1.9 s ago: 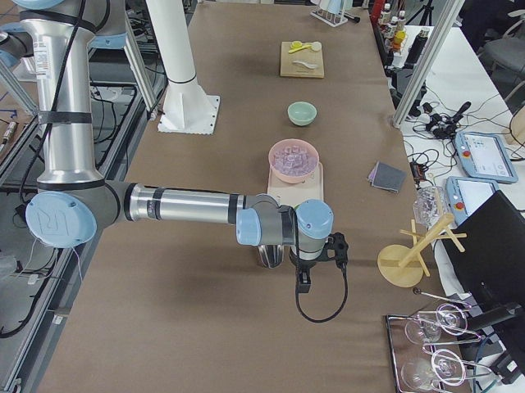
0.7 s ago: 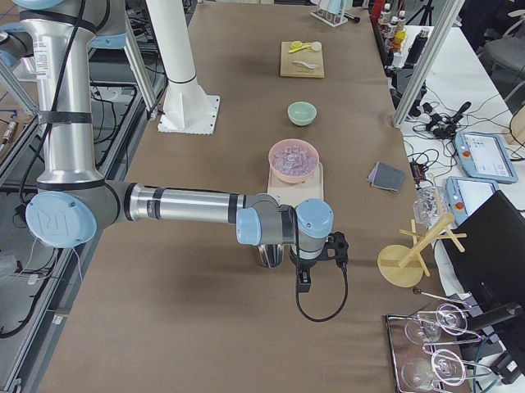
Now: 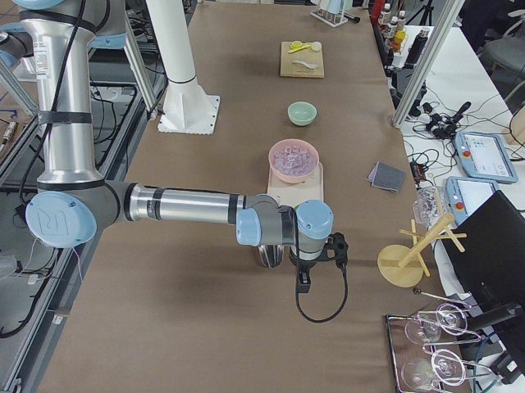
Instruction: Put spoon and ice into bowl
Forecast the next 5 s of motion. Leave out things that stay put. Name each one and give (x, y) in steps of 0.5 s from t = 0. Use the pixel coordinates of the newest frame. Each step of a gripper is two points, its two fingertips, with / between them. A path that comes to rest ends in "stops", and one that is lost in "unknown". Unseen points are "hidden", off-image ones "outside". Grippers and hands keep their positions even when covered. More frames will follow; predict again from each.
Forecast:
white spoon: (306, 65) (306, 65) (306, 65) (306, 65) (306, 65) (306, 65) (306, 65) (306, 65) (309, 64) (314, 60) (320, 56)
left gripper: (304, 292)/(302, 280) (307, 286)/(306, 274) (327, 249)/(322, 239) (333, 228)/(328, 219) (334, 214)/(329, 205) (335, 201)/(330, 193) (335, 195)/(330, 188) (335, 193)/(329, 186) (333, 187)/(327, 180) (329, 176)/(323, 169) (325, 165)/(319, 159)
right gripper: outside outside outside outside outside (306, 52)/(305, 48) (298, 66)/(298, 61) (300, 67)/(300, 63) (303, 66)/(303, 62) (308, 62)/(308, 59) (313, 59)/(313, 56)

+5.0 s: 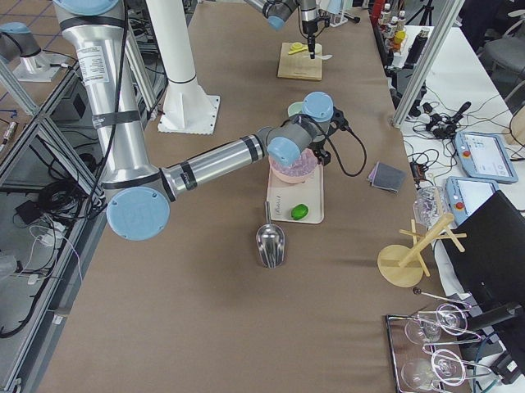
left gripper: (326, 165)/(319, 159) (312, 165)/(305, 160) (308, 166)/(302, 161) (305, 166)/(300, 162) stops

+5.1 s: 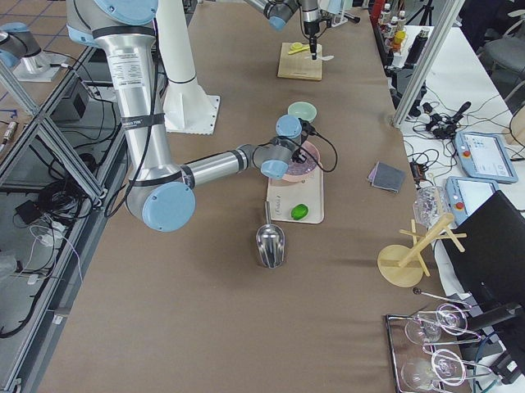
white spoon: (322, 57) hidden hidden hidden hidden hidden (294, 111) (295, 111) (296, 111) (297, 111) hidden
clear ice cube: (300, 160) hidden hidden hidden hidden hidden hidden hidden hidden (301, 118) hidden
left gripper: (303, 162)/(299, 160) (308, 148)/(304, 146) (313, 135)/(309, 132) (318, 121)/(314, 119) (315, 114)/(311, 112) (310, 109)/(306, 107) (302, 105)/(299, 104) (308, 109)/(305, 106) (315, 113)/(312, 109) (325, 134)/(322, 128) (339, 178)/(335, 169)
right gripper: (314, 59)/(314, 56) (309, 67)/(309, 64) (304, 76)/(304, 72) (300, 84)/(300, 81) (298, 94)/(298, 90) (303, 93)/(303, 89) (323, 67)/(322, 62) (328, 59)/(328, 55) (332, 55)/(331, 50) (335, 52)/(334, 47) outside

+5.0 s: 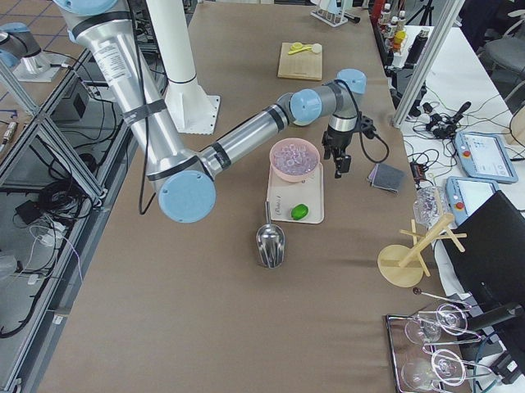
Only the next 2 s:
left gripper: (339, 178)/(336, 168) (328, 228)/(325, 218) (308, 253)/(307, 243) (288, 276)/(288, 264) (286, 279)/(286, 267)

